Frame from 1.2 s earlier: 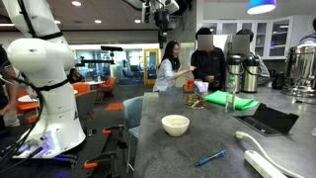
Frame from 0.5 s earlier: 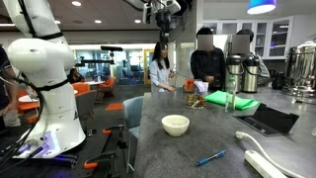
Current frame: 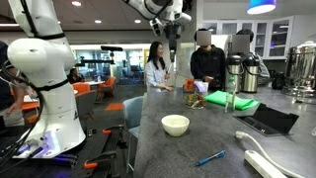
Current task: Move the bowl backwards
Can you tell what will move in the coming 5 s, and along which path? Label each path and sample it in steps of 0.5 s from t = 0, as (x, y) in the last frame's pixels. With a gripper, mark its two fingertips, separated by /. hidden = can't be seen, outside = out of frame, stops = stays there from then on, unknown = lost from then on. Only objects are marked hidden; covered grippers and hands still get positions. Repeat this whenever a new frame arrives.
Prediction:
cream bowl: (175, 125) (175, 125) (175, 125) (175, 125) (175, 125) (175, 125) (175, 125) (175, 125) (174, 125) (174, 126) (181, 127)
gripper: (173, 60)/(173, 62) (167, 81)/(173, 80) (170, 100)/(181, 98) (176, 109)/(188, 108) (172, 122)/(184, 120) (173, 123)/(182, 121) (173, 122)/(182, 120) (175, 123)/(186, 121) (179, 125)/(187, 124) (181, 125)/(182, 125) (188, 126)/(189, 125)

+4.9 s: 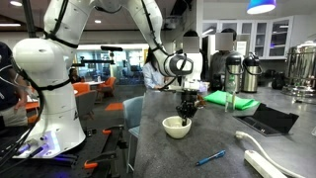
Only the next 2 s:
cream bowl: (177, 127) (194, 128) (206, 128) stops
gripper: (185, 126)/(186, 126) (200, 126)/(201, 126) (208, 126)/(208, 125) (203, 124)/(205, 122) (202, 113)/(207, 113)

